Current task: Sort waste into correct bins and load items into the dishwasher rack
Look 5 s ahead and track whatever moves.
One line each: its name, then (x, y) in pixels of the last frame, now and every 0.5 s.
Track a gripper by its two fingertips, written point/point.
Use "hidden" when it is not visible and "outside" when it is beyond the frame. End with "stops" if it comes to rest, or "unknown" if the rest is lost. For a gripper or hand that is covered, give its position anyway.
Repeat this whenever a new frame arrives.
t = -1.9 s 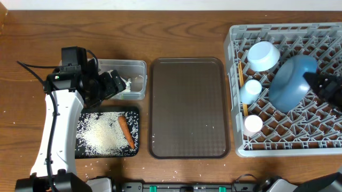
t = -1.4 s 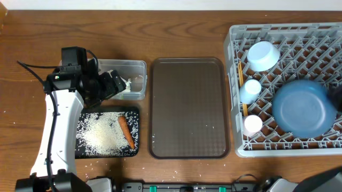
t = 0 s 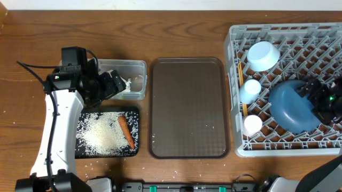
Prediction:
robot's right gripper: (296, 89)/(313, 109) (296, 89)/(312, 109) (296, 89)/(312, 109) (298, 88)/(315, 107) (290, 79)/(315, 93) (262, 96)/(291, 96) (265, 114)/(298, 110) (263, 149)/(297, 135) (259, 134)/(292, 123) (258, 110)/(291, 102) (248, 107)/(276, 105)

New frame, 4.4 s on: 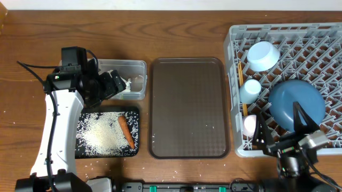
robot's left gripper: (103, 98)/(124, 85) (103, 98)/(124, 85) (103, 98)/(124, 85) (103, 98)/(124, 85) (103, 98)/(124, 85) (103, 98)/(124, 85) (100, 96)/(122, 83) (85, 101)/(112, 92) (78, 117)/(107, 113) (79, 134)/(109, 134) (93, 130)/(119, 128)
robot's right gripper: (259, 113)/(293, 103) (249, 107)/(277, 103) (245, 111)/(274, 108) (247, 111)/(278, 107) stops

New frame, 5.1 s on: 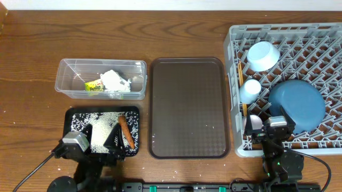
robot's left gripper: (92, 125)/(118, 123) (88, 102)/(114, 105) (99, 105)/(122, 105) (98, 107)/(120, 105) (93, 107)/(118, 105) (99, 105)/(127, 108) (102, 106)/(129, 110) stops
robot's right gripper: (248, 111)/(278, 108) (248, 111)/(278, 108) (248, 111)/(278, 108) (248, 111)/(278, 108) (248, 111)/(278, 108) (248, 111)/(278, 108) (248, 111)/(278, 108) (248, 111)/(278, 108) (248, 111)/(278, 108) (249, 110)/(281, 107) (255, 105)/(286, 105)

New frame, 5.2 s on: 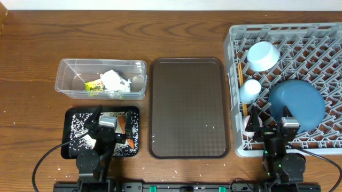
robot's left gripper: (102, 107)/(129, 111) (102, 107)/(129, 111) (102, 107)/(129, 111) (102, 107)/(129, 111) (87, 105)/(116, 104) (85, 111)/(113, 108) stops

